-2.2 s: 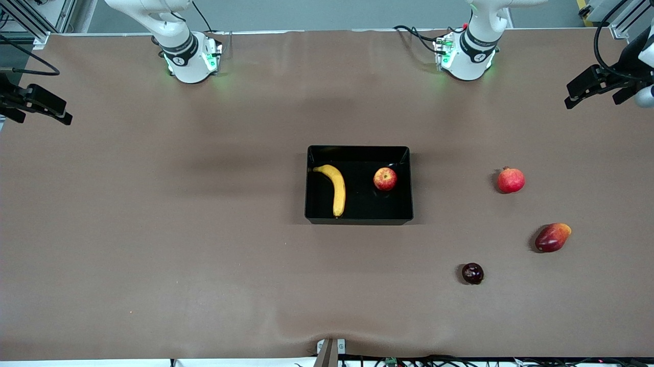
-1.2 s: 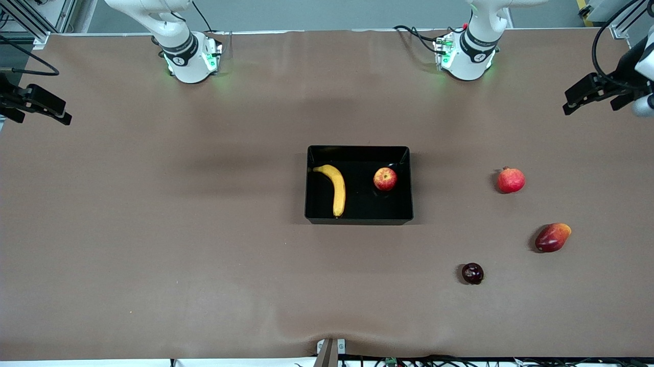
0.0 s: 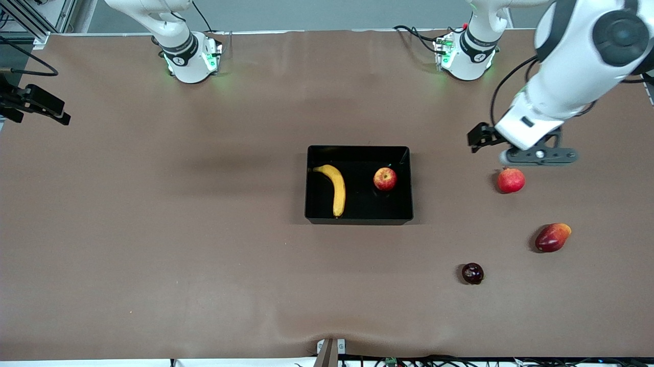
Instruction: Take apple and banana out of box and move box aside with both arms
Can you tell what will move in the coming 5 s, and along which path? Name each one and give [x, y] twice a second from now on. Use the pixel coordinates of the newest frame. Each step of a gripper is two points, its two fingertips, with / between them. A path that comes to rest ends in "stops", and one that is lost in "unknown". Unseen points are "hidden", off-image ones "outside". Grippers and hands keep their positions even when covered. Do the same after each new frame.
red-yellow apple: [385, 179] [385, 179] [385, 179] hidden hidden hidden hidden hidden hidden [497, 202] [509, 213]
robot's left gripper: [474, 150]/[512, 150] [435, 165]/[469, 165] [398, 175]/[428, 166] [376, 185]/[400, 170] [372, 186]/[393, 170] [373, 185]/[393, 168] [375, 186]/[391, 172] [379, 194]/[397, 178] [423, 204]/[445, 188] [489, 211]/[512, 197] [495, 219]/[516, 206]
robot's right gripper: [23, 119]/[67, 121] [24, 120]/[68, 122] [26, 121]/[69, 124] [31, 126]/[73, 128] [42, 134]/[84, 135] [53, 141]/[95, 141] stops

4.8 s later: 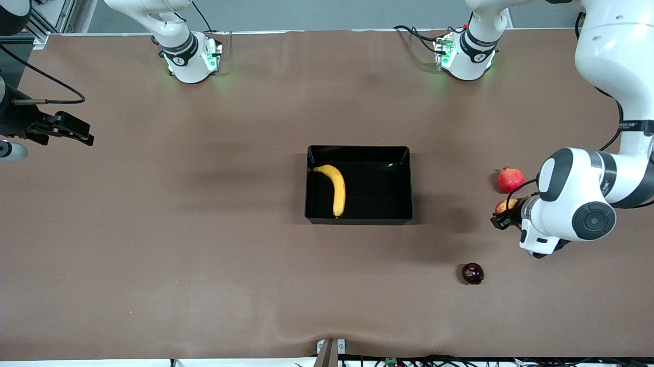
red-yellow apple: [508, 210] [510, 219] [514, 230] [514, 236] [516, 241] [513, 250] [512, 253] hidden [512, 253] stops
robot's left gripper: [496, 215]/[518, 202] [500, 224]/[521, 212] [503, 233]/[524, 223] [502, 236]/[524, 229] [506, 240]/[529, 234] [502, 248]/[525, 243] [498, 253]/[524, 247] [487, 244]/[517, 238] [435, 225]/[466, 217] [368, 213]/[399, 212] [340, 203]/[368, 205]
robot's right gripper: [49, 141]/[90, 141] [49, 141]/[90, 141] [49, 141]/[90, 141] [49, 141]/[90, 141] [51, 143]/[92, 143] [50, 152]/[91, 152] [53, 154]/[94, 155] [55, 157]/[95, 158] [54, 157]/[94, 158] [53, 159]/[93, 160] [55, 164]/[95, 164]

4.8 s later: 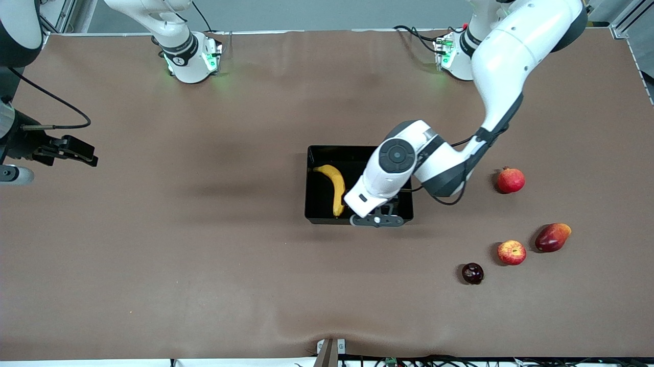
yellow banana: [334, 188] [334, 188] [334, 188] [333, 188] [333, 190] [338, 193] [353, 195] [377, 195] [416, 192] [447, 194] [476, 197]
robot's left gripper: [350, 205]/[379, 207] [335, 202]/[362, 205] [323, 192]/[349, 195] [324, 189]/[345, 192] [329, 192]/[336, 193] [340, 201]/[342, 201] [352, 199]/[354, 199] [378, 197]/[381, 197] [418, 190]/[421, 190] [452, 192]/[454, 192] [472, 201]/[474, 202]
robot's right gripper: [54, 162]/[94, 163] [55, 164]/[95, 165] [55, 164]/[95, 165] [55, 164]/[95, 165] [55, 164]/[95, 165] [55, 164]/[95, 165] [71, 168]/[110, 168] [134, 178]/[170, 172] [175, 191]/[208, 182] [229, 197]/[259, 189] [282, 193]/[311, 189]

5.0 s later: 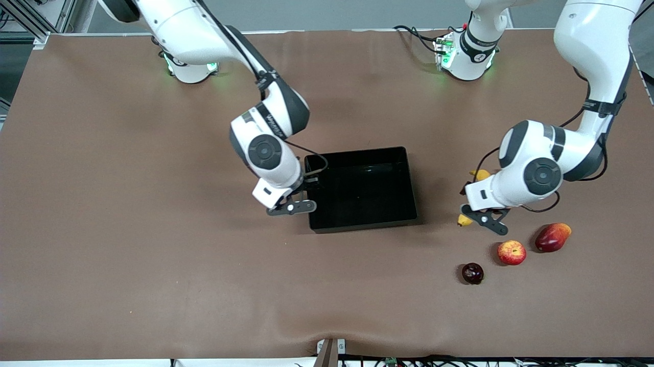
yellow banana: [478, 198] [481, 206] [481, 211] [482, 216] stops
black rectangular box: [361, 190] [361, 190] [361, 190] [361, 189] [353, 190] [319, 194] [246, 203] [185, 212] [163, 213] [140, 214] [127, 216]
robot's left gripper: [474, 201]/[476, 202] [478, 210]/[480, 211] [474, 216]/[475, 217] [473, 220]/[485, 228] [464, 220]/[489, 238] [468, 203]/[499, 218] [463, 180]/[500, 186] [512, 172]/[554, 173] [568, 171]/[611, 165] [584, 158]/[631, 153] [600, 132]/[649, 129]
robot's right gripper: [285, 193]/[314, 189] [291, 202]/[318, 198] [293, 203]/[320, 199] [305, 201]/[313, 200] [308, 200]/[309, 200] [262, 201]/[263, 202] [188, 207]/[189, 207] [122, 217]/[123, 217] [96, 215]/[96, 215] [81, 218]/[82, 218] [83, 220]/[84, 220]

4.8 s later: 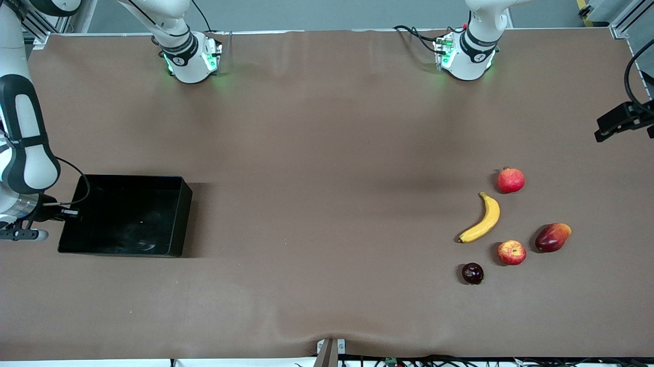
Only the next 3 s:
robot's left gripper: [597, 140]/[646, 136] [598, 121]/[647, 118] [598, 108]/[647, 106] [595, 112]/[643, 110] [568, 113]/[615, 113] [545, 109]/[591, 110] [547, 108]/[593, 108]
robot's right gripper: [81, 220]/[82, 220] [86, 220]/[87, 220] [79, 221]/[93, 222] [54, 222]/[83, 219] [59, 197]/[92, 195] [62, 157]/[99, 157] [48, 126]/[89, 127]

